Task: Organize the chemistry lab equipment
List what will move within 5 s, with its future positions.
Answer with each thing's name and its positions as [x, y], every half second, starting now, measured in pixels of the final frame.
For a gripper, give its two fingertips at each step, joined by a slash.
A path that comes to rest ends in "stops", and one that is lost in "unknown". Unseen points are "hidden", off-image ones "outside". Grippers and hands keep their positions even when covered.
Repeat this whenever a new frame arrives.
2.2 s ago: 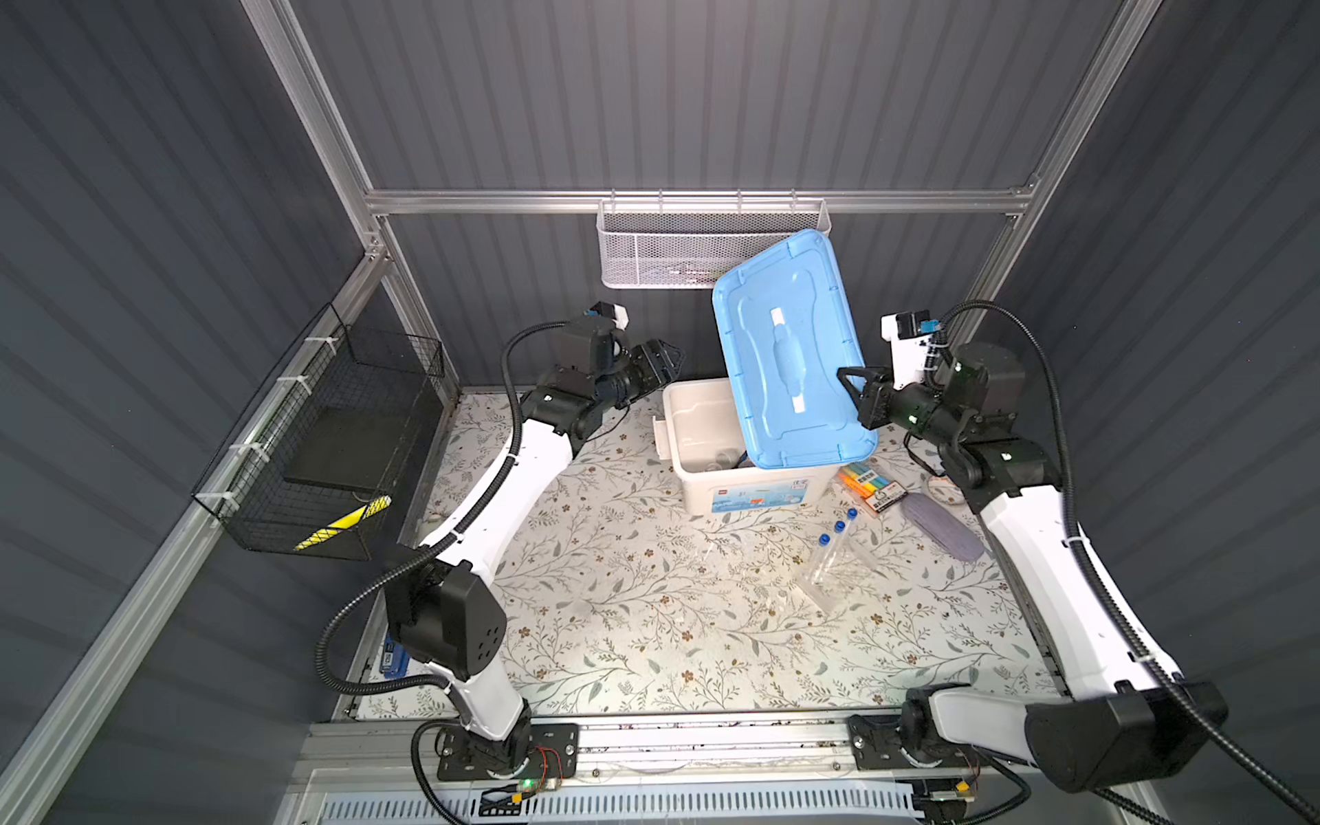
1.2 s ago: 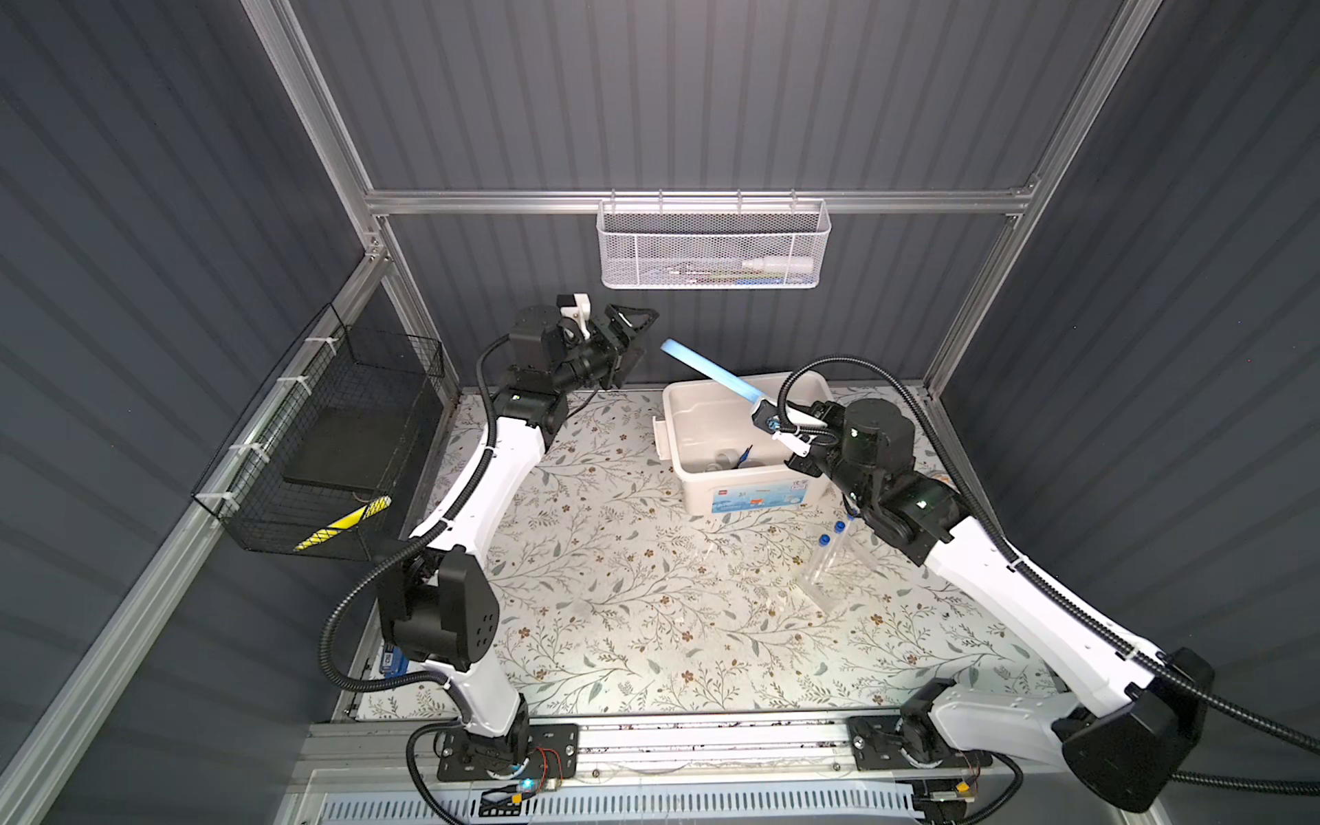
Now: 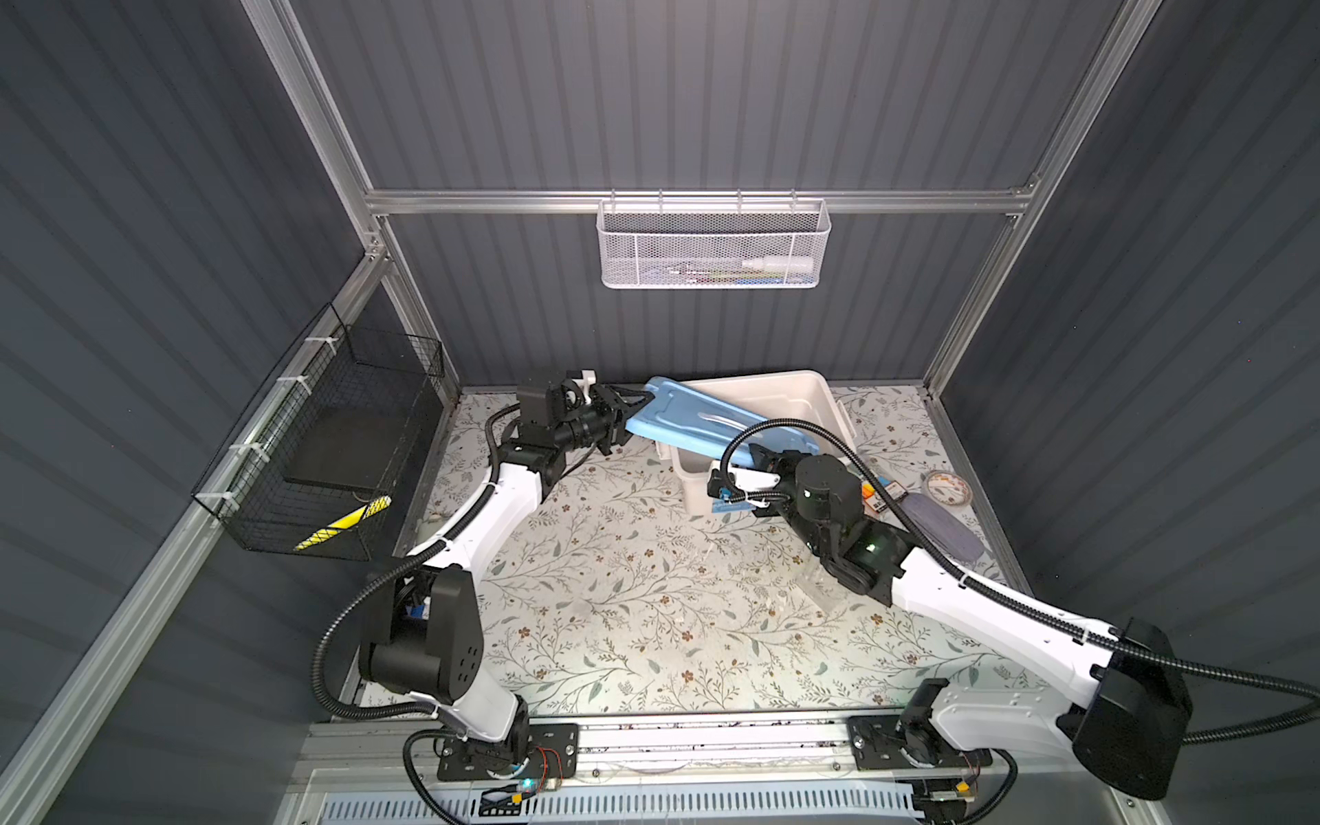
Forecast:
blue plastic lid: [722, 427] [726, 432] [729, 436] [739, 430] [747, 419] [750, 412] [753, 408] [756, 410] [754, 412] stops
left gripper: [654, 394]/[631, 427] [654, 409]/[630, 440] [654, 424]/[629, 453] [664, 423]/[641, 456] [673, 418]/[652, 454] [679, 416]/[661, 454] [687, 417]/[670, 454] [692, 418]/[677, 457] [690, 420]/[677, 459] [686, 425]/[675, 461] [683, 429]/[671, 464]
right gripper: [749, 448]/[765, 472] [751, 453]/[767, 476] [752, 459]/[769, 480] [769, 453]/[780, 478] [790, 440]/[793, 472] [803, 431]/[800, 466] [815, 425]/[806, 462] [823, 423]/[815, 462] [826, 417]/[833, 454] [829, 425]/[846, 451] [821, 432]/[841, 453]

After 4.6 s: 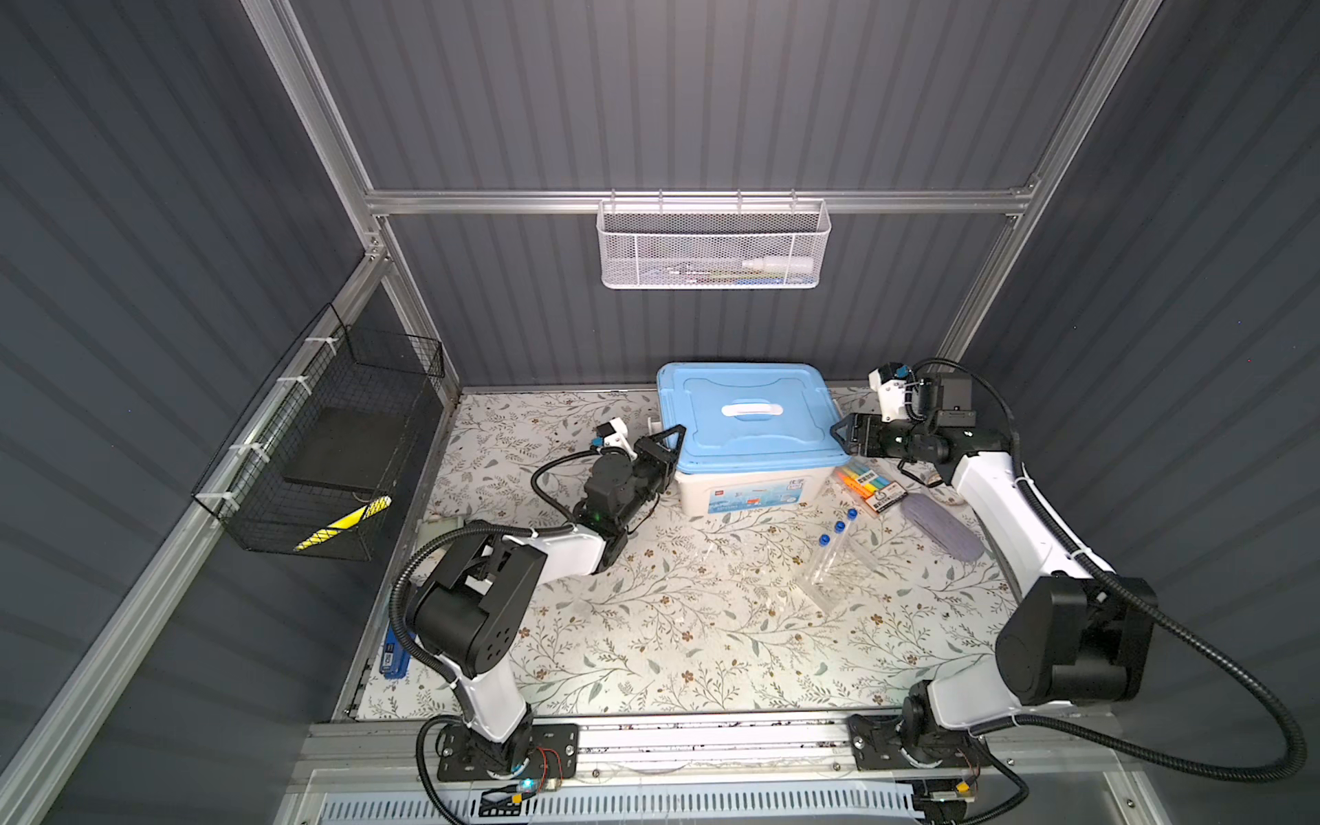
blue plastic lid: [751, 417] [747, 417] [740, 425] [730, 427] stops
white storage bin: [747, 445] [745, 445] [740, 448] [730, 448] stops
left gripper: [685, 427]/[674, 462] [683, 429]/[670, 464] [666, 429]/[658, 464] [625, 437]/[623, 462] [626, 427]/[619, 451] [627, 417]/[616, 440] [627, 409]/[615, 434] [628, 405]/[616, 432] [633, 400]/[621, 427] [641, 392]/[627, 421] [646, 390]/[630, 419]
right gripper: [829, 429]/[848, 452] [819, 433]/[839, 454] [817, 435]/[837, 456] [804, 439]/[827, 458] [806, 432]/[829, 452] [808, 426]/[831, 446] [807, 419]/[831, 441] [801, 417]/[827, 439] stops

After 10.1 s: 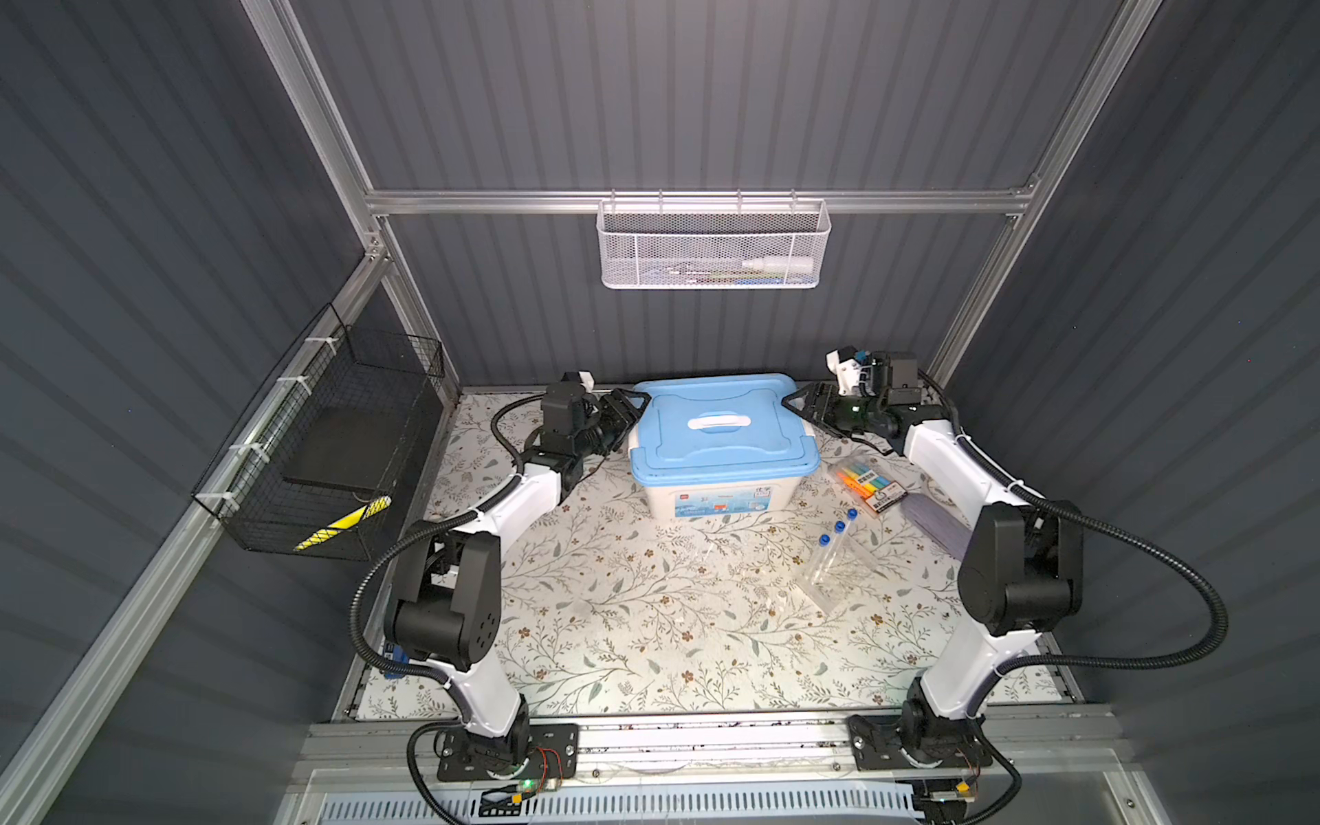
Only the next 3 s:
left gripper: [652, 394]/[633, 423] [662, 388]/[639, 419] [606, 398]/[615, 427] [570, 462]/[578, 491] [565, 509]/[571, 540] stops
right gripper: [782, 398]/[811, 423] [782, 402]/[813, 425] [858, 396]/[877, 427] [894, 456]/[891, 491] [878, 497]/[872, 530] [867, 498]/[862, 531] [868, 491]/[862, 526]

